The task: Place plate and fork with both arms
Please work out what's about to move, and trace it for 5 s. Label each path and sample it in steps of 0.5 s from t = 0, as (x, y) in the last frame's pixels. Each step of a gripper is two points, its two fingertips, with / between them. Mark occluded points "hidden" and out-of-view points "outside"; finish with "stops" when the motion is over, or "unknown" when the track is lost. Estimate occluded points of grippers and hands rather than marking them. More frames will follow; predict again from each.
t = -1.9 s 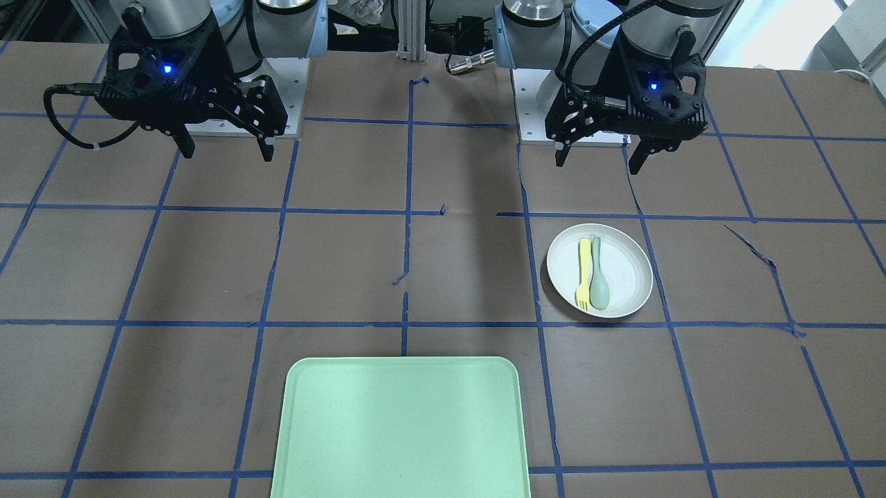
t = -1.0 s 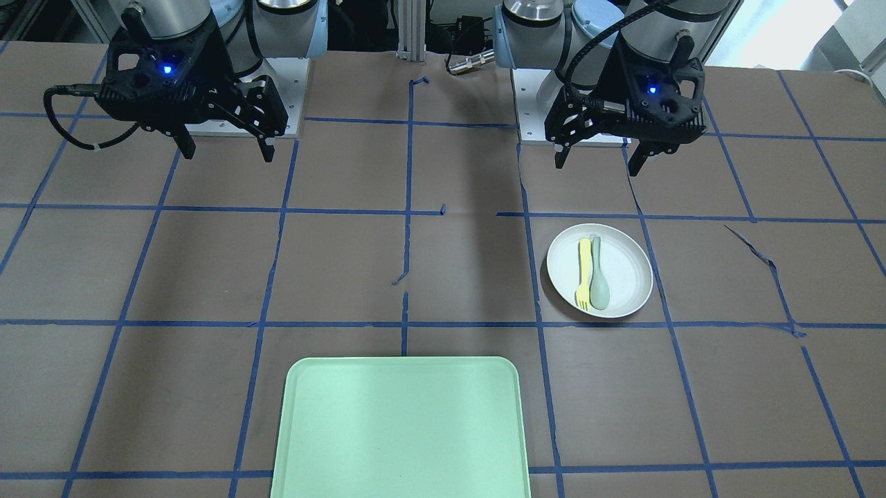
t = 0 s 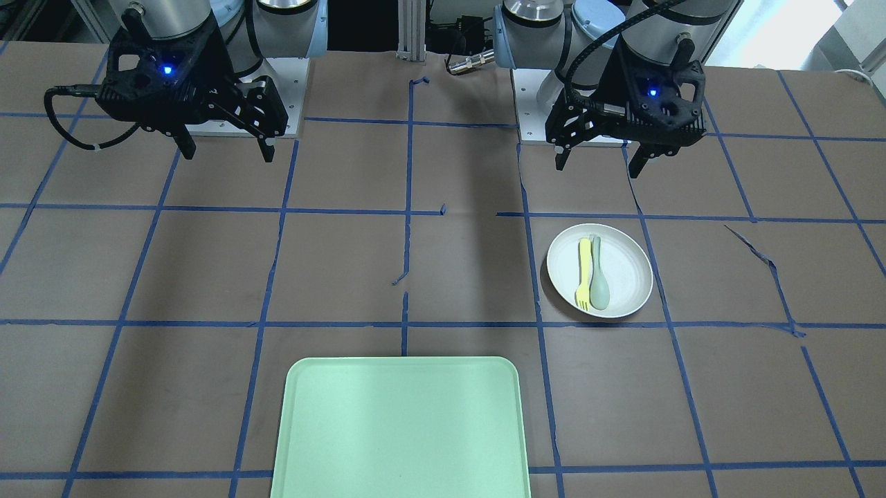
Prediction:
white plate: (599, 270) (599, 270) (599, 270) (600, 269) (602, 266) (569, 291) (515, 332) (460, 388) (419, 439) (413, 442) (410, 444)
yellow fork: (584, 273) (584, 273) (584, 273) (585, 271) (588, 268) (555, 293) (501, 336) (447, 393) (408, 446) (403, 449) (400, 451)
pale green spoon: (598, 274) (598, 274) (598, 274) (600, 272) (602, 269) (571, 292) (518, 330) (465, 384) (426, 437) (421, 440) (418, 443)
robot's left gripper: (628, 174)/(561, 167) (638, 181)/(573, 176) (685, 244)/(635, 239) (671, 269)/(634, 264) (657, 272)/(636, 269) (646, 275)/(642, 275) (596, 306)/(594, 306) (512, 396)/(510, 396) (475, 441)/(472, 441) (493, 443)/(468, 442) (566, 370)/(503, 368)

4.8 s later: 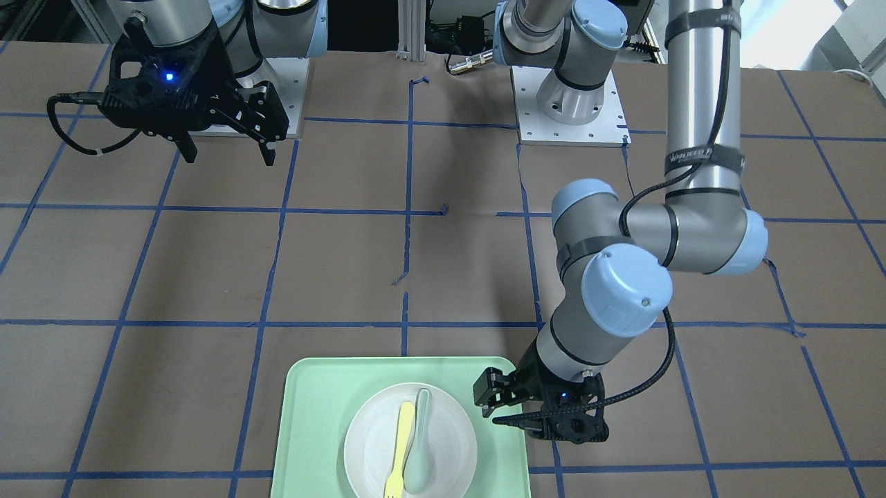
yellow fork: (400, 451) (400, 451) (400, 451) (400, 451) (400, 451) (400, 451) (400, 451) (400, 451) (400, 451) (399, 456) (386, 462)
robot's left gripper: (539, 413)/(487, 411) (578, 281)/(508, 276) (580, 188)/(511, 184) stops
robot's right gripper: (269, 164)/(197, 162) (269, 164)/(197, 162) (269, 167)/(197, 164) (271, 177)/(200, 174) (334, 284)/(263, 283) (397, 404)/(335, 401) (424, 432)/(369, 430) (420, 427)/(376, 429) (414, 426)/(381, 428) (409, 429)/(383, 430) (397, 430)/(392, 431)

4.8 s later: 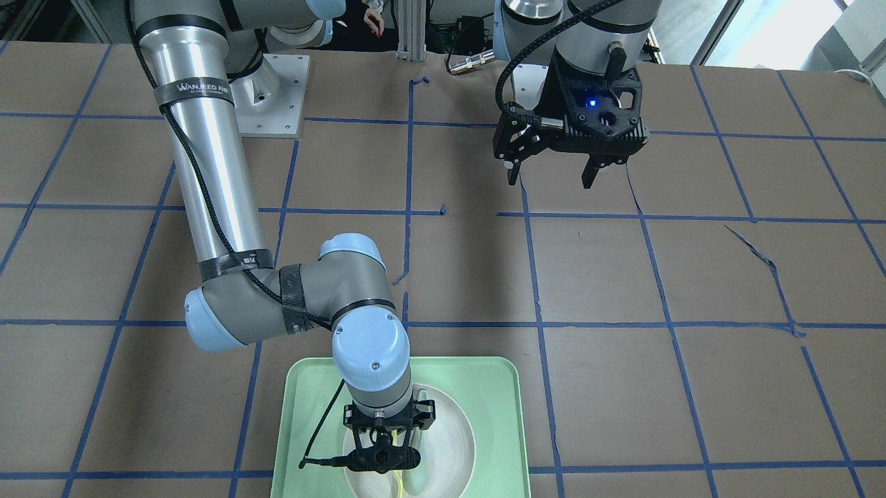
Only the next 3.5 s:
yellow fork: (397, 459) (368, 466) (339, 471) (322, 466) (312, 459) stops
robot's right gripper: (400, 430)/(392, 431) (382, 435)/(376, 436) (326, 439)/(319, 439) (320, 422)/(310, 423) (338, 406)/(294, 409) (331, 384)/(268, 389) (271, 260)/(196, 260) (250, 191)/(174, 188)

